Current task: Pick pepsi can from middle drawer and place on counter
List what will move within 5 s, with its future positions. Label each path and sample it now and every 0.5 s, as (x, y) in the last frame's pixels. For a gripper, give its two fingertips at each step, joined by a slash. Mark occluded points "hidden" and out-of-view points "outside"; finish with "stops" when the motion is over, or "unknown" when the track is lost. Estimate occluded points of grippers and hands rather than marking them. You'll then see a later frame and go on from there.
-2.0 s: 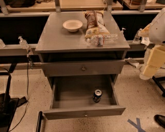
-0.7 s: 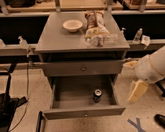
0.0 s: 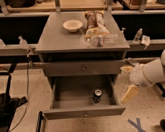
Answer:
robot gripper: (120, 68)/(121, 102) (118, 67)/(117, 100) (112, 66)/(109, 96) (108, 70)/(106, 98) (105, 73)/(103, 100) (102, 77)/(100, 103) (100, 80)/(97, 105) (98, 84)/(95, 103) (98, 86)/(94, 103) (97, 88)/(94, 102) (95, 88)/(93, 99)

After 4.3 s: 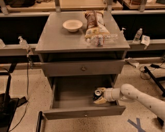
blue pepsi can: (97, 96) (96, 95) (94, 94) (94, 92) (98, 85) (101, 79) (102, 74) (102, 70) (102, 63) (100, 56) (98, 51)
robot gripper: (97, 88)/(94, 102) (96, 88)/(93, 100) (94, 87)/(92, 98) (94, 85)/(93, 95) (97, 78)/(97, 89) (99, 72)/(100, 83) (100, 67)/(101, 78) (100, 63)/(101, 74) (99, 55)/(100, 67) (97, 48)/(99, 60) (94, 43)/(98, 55)

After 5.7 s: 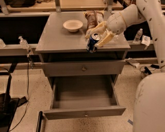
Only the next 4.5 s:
blue pepsi can: (93, 43) (90, 37) (85, 36) (78, 36) (75, 37) (77, 34) (76, 34) (77, 33) (77, 35) (77, 35)
robot gripper: (90, 33)/(95, 46) (87, 27)/(91, 40) (82, 25)/(85, 38) (75, 26)/(77, 37) (73, 26)/(72, 36) (75, 24)/(73, 33) (74, 24)/(73, 33) (75, 23)/(72, 33) (79, 20)/(72, 36) (80, 17)/(75, 34)

